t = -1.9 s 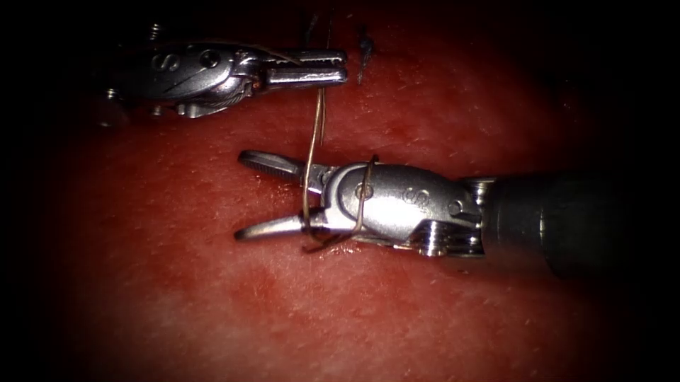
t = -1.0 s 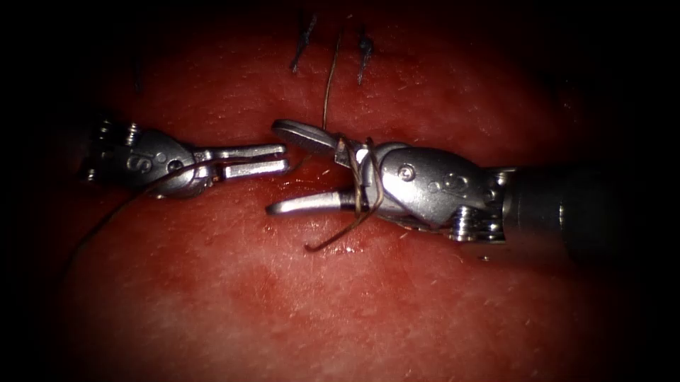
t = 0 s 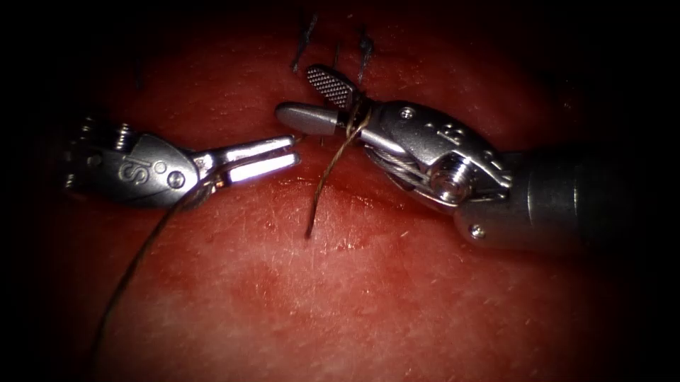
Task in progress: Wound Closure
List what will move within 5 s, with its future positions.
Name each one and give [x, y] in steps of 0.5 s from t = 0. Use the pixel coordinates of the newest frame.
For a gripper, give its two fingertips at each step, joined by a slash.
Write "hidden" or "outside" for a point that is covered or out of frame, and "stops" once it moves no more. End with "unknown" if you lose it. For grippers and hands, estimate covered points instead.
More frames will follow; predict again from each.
tan suture thread: [266, 175] [264, 183] [259, 187] [238, 191] [227, 188] [219, 164] [236, 170] [257, 178] [272, 180] [290, 180] [318, 180]
left gripper: [292, 140]/[297, 159] [307, 142]/[312, 159] [306, 149]/[310, 166] [296, 156]/[300, 172] [284, 148]/[287, 164] [262, 89]/[264, 105] outside outside outside outside outside
right gripper: [309, 70]/[277, 111] [328, 94]/[290, 123] [350, 107]/[311, 128] [322, 109]/[288, 124] [306, 111]/[297, 118] [319, 115]/[312, 121] [313, 155]/[304, 164] [315, 202]/[305, 212] [318, 235]/[308, 245] [317, 255]/[306, 265] [314, 269]/[302, 279]

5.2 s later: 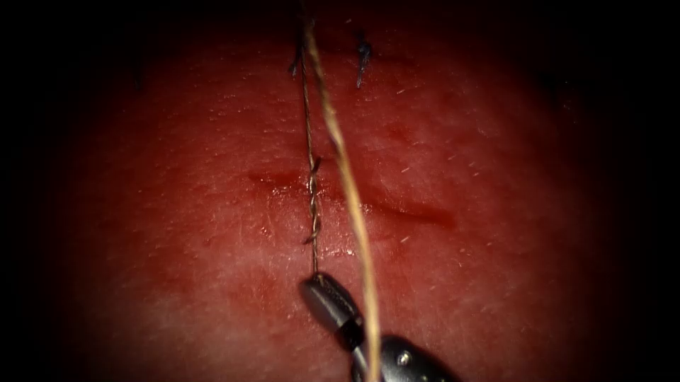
tan suture thread: [329, 180] [322, 180] [314, 180] [306, 150] [294, 152] [297, 159] [303, 170] [295, 183] [290, 202] [288, 213] [287, 223]
left gripper: outside outside outside [219, 102]/[221, 118] [227, 166]/[228, 182] [215, 178]/[215, 193] [271, 140]/[271, 155] [266, 118]/[267, 131] [258, 140]/[258, 154] [248, 158]/[248, 172] [241, 176]/[241, 191]
right gripper: [312, 275]/[301, 284] [338, 256]/[311, 296] [364, 238]/[322, 308] [287, 167]/[283, 178] [241, 111]/[239, 121] [209, 66]/[208, 77] [204, 98]/[216, 159] [204, 218]/[244, 274] [240, 291]/[291, 341] [269, 320]/[286, 338] [264, 314]/[290, 342]

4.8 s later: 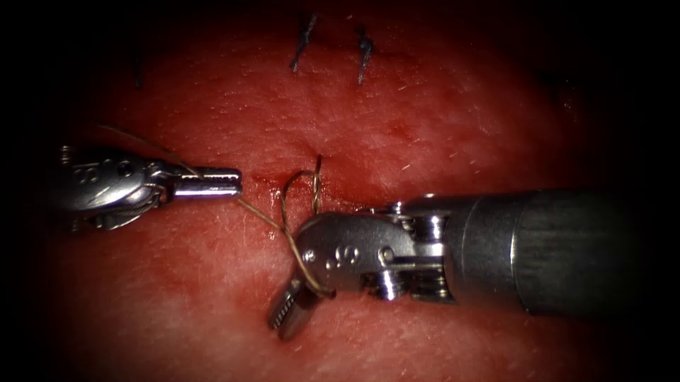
tan suture thread: [287, 223] [287, 223] [284, 220] [288, 223] [303, 237] [304, 238] [301, 235] [300, 233] [302, 229] [296, 225] [287, 233]
left gripper: [240, 175]/[240, 190] [243, 178]/[243, 193] [238, 200]/[238, 215] [235, 212]/[235, 228] outside outside outside outside outside outside outside
right gripper: [271, 325]/[284, 337] [254, 297]/[299, 348] [273, 290]/[296, 318] [286, 262]/[296, 276] [292, 200]/[302, 218] [295, 165]/[303, 183] [297, 137]/[304, 155] [298, 120]/[302, 137] [297, 107]/[303, 124] [293, 53]/[296, 112] [354, 58]/[347, 131]

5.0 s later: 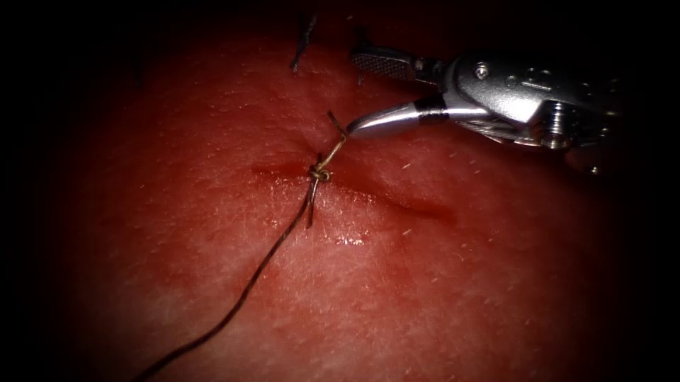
tan suture thread: [287, 233] [323, 187] [351, 154] [335, 154] [313, 202] [328, 217] [328, 215] [325, 212] [323, 209] [312, 171] [308, 148]
left gripper: outside outside [221, 14]/[223, 38] [283, 94]/[282, 112] [293, 196]/[293, 212] [328, 252]/[327, 271] [336, 259]/[334, 277] [331, 263]/[328, 280] [324, 268]/[322, 285] [257, 160]/[257, 177] outside
right gripper: [354, 58]/[347, 131] [307, 90]/[294, 160] [293, 131]/[276, 208] [305, 152]/[287, 223] [340, 150]/[336, 162] [340, 126]/[321, 155] [358, 112]/[307, 144] [341, 113]/[304, 135] [314, 117]/[303, 127] [324, 110]/[314, 119] [324, 115]/[316, 125]

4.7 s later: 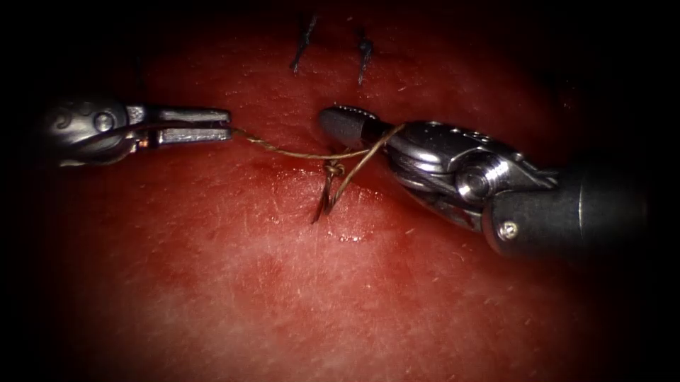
tan suture thread: [308, 156] [308, 143] [308, 129] [312, 127] [316, 136] [293, 151] [291, 149] [296, 141] [303, 135] [291, 138] [289, 140]
right gripper: [327, 107]/[319, 116] [322, 120]/[313, 131] [318, 134]/[308, 145] [322, 135]/[312, 146] [323, 146]/[313, 157] [343, 198]/[295, 248] [339, 181]/[316, 198] [358, 143]/[322, 163] [360, 146]/[346, 150] [366, 155]/[363, 147] [339, 151]/[339, 139]

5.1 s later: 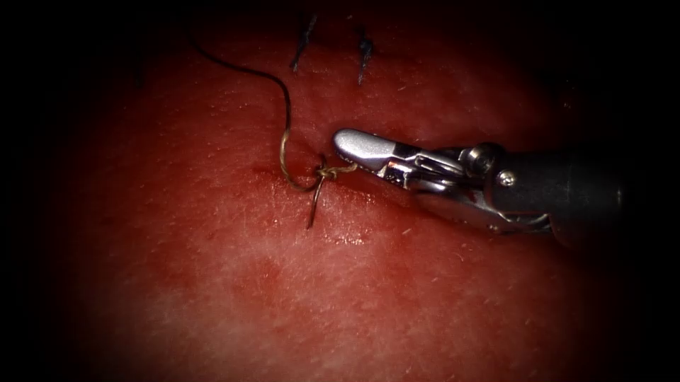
tan suture thread: [289, 140] [287, 165] [306, 161] [304, 156] [271, 180] [276, 168] [272, 165] [261, 177] [293, 186] [342, 195] [363, 203]
right gripper: [335, 149]/[336, 136] [333, 200]/[327, 207] [333, 208]/[324, 222] [334, 222]/[323, 238] [395, 174]/[363, 238] [269, 170]/[248, 247] [232, 163]/[224, 193] [262, 147]/[246, 199] [501, 206]/[464, 272] [620, 256]/[574, 313] [590, 263]/[543, 319]

